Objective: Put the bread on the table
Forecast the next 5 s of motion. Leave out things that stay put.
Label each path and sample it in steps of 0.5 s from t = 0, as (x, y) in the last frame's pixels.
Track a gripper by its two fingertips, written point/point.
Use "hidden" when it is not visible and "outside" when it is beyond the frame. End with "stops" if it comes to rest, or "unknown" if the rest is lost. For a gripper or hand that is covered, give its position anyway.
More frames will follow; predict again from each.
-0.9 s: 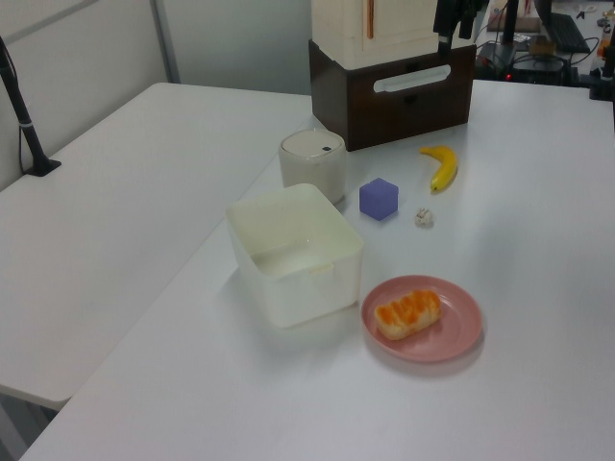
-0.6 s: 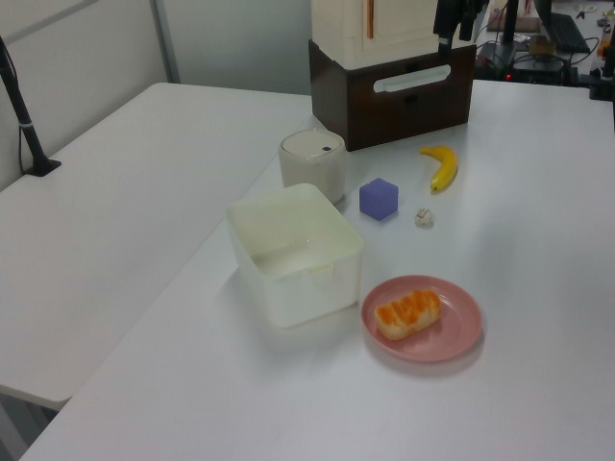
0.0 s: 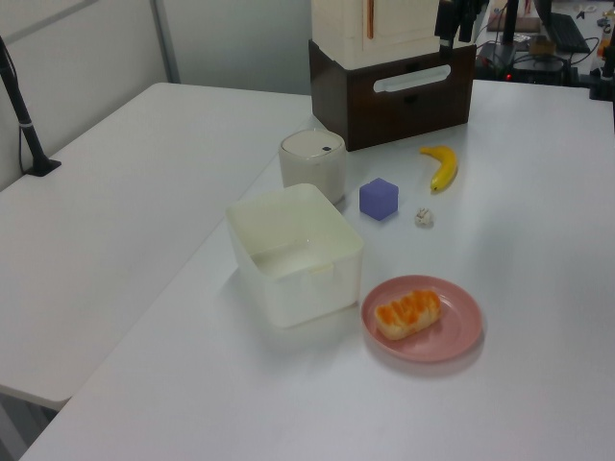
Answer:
golden bread roll: (408, 314) (408, 314) (408, 314) (408, 314) (408, 314) (408, 314) (408, 314) (408, 313) (419, 296) (444, 247) (455, 201)
gripper: (464, 44)/(446, 60) (469, 47)/(454, 64) (469, 94)/(471, 122) (472, 155)/(496, 189) (453, 220)/(471, 262) (437, 239)/(439, 282) (430, 278)/(433, 323) (416, 289)/(419, 329) (416, 298)/(417, 306) (462, 227)/(466, 231) (459, 189)/(462, 192)

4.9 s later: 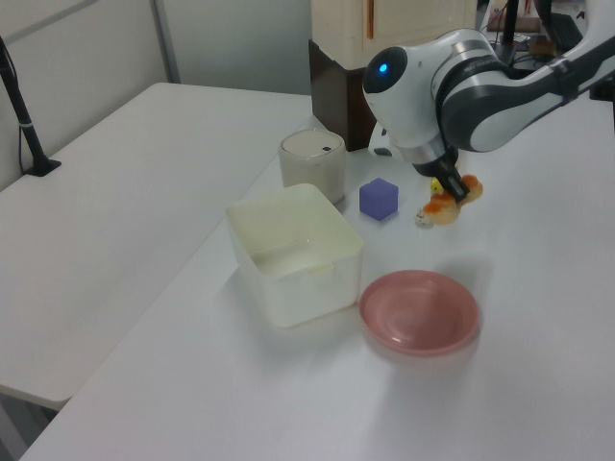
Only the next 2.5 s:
golden bread roll: (453, 200) (467, 207) (481, 211) (490, 212) stops
gripper: (458, 195)/(461, 199) (468, 192)/(472, 197) (453, 175)/(473, 206) (439, 123)/(440, 156) (446, 62)/(426, 80) (443, 38)/(417, 52)

